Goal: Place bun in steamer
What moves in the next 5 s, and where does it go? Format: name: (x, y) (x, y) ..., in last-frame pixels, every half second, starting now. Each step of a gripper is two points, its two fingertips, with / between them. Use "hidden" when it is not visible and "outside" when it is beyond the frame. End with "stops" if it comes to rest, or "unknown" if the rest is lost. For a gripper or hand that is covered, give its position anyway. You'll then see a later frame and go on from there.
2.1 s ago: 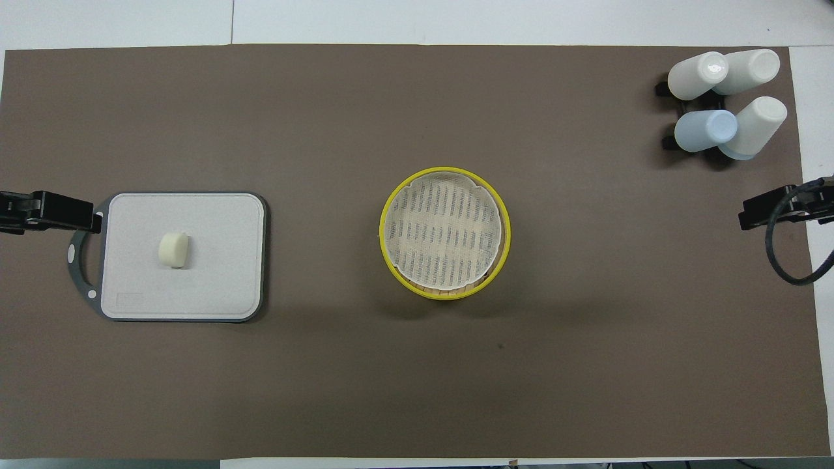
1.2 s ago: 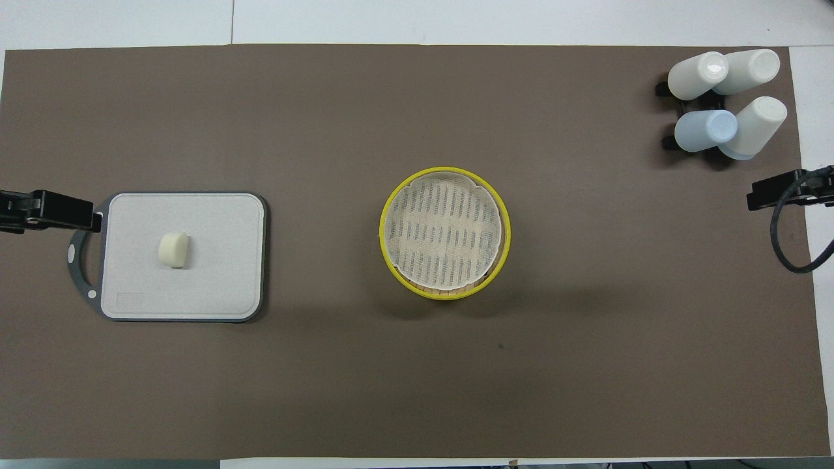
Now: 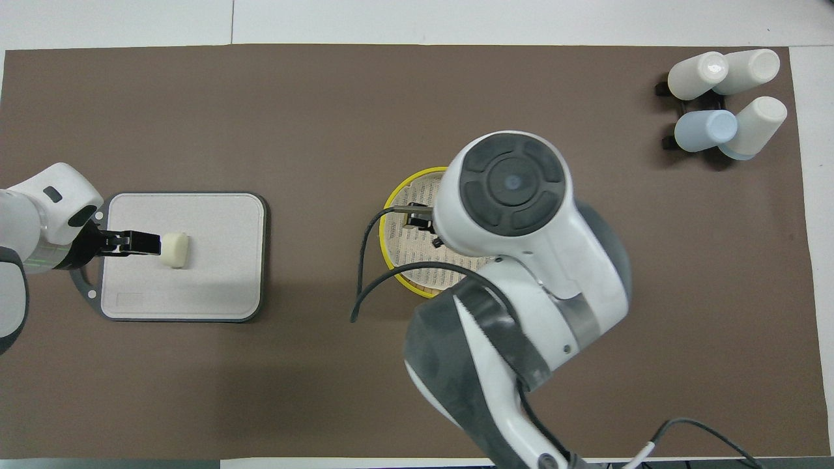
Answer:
small white bun: (173, 250) (173, 250) (173, 250) (173, 250) (174, 250) (176, 250) (165, 234) (195, 214) hidden hidden hidden
yellow-rimmed translucent steamer lid: (444, 232) (444, 232) (444, 232) (444, 232) (445, 231) (447, 231) (465, 225) (559, 171) hidden (638, 149) (637, 153)
robot's left gripper: (154, 247)/(98, 249) (175, 247)/(125, 248) (188, 248)/(140, 245) (197, 250)/(152, 247) (192, 249)/(165, 247) (184, 248)/(173, 247) (177, 230)/(165, 229) (250, 202)/(236, 204) (399, 214)/(384, 217) (437, 233)/(423, 234) (451, 233)/(416, 236)
robot's right gripper: (484, 232)/(424, 224) (424, 243)/(369, 237) (420, 240)/(365, 239) (415, 238)/(362, 238) (405, 238)/(363, 238) (385, 238)/(379, 238) (406, 223)/(401, 224) (526, 168)/(521, 170) (565, 163)/(560, 164) (573, 168)/(567, 169) (572, 171)/(567, 172)

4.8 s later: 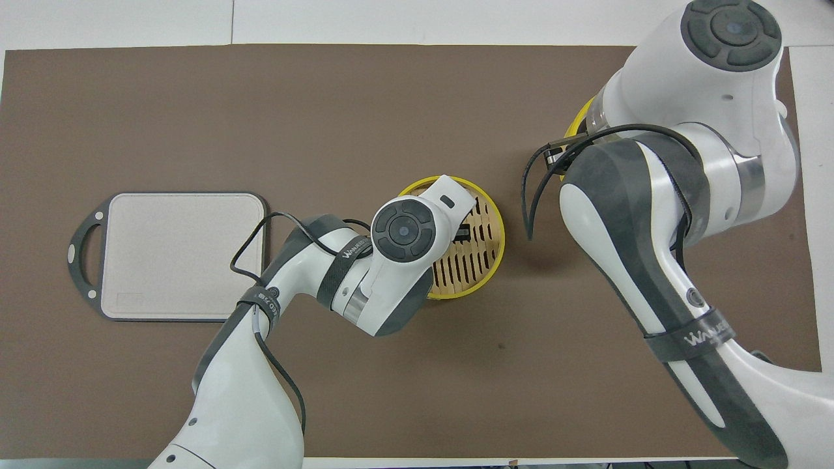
yellow-rimmed translucent steamer lid: (640, 151) (634, 157) (561, 187) (473, 219) (446, 226) stops
robot's left gripper: (442, 233)/(423, 234) (451, 232)/(405, 238) (372, 210)/(318, 223) (232, 208)/(170, 223) (133, 222)/(66, 230) (101, 237)/(29, 242) (95, 228)/(21, 233) (96, 220)/(23, 226) stops
robot's right gripper: (573, 169)/(568, 170) (568, 173)/(563, 174) (500, 188)/(495, 188) (379, 230)/(374, 230) (376, 225)/(371, 225) (384, 231)/(379, 231) (385, 233)/(380, 233) (383, 233)/(379, 233) (383, 234)/(378, 234) (390, 234)/(371, 234) (468, 201)/(410, 208)

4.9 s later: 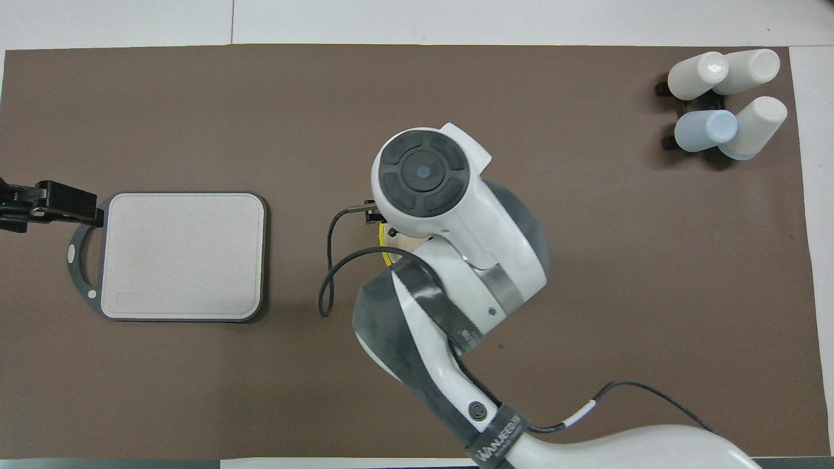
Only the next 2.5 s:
robot's right gripper: (448, 210)/(392, 214) (628, 164)/(565, 181) (745, 178)/(677, 192) (789, 198)/(720, 208) (826, 195)/(755, 201) (825, 197)/(754, 202)

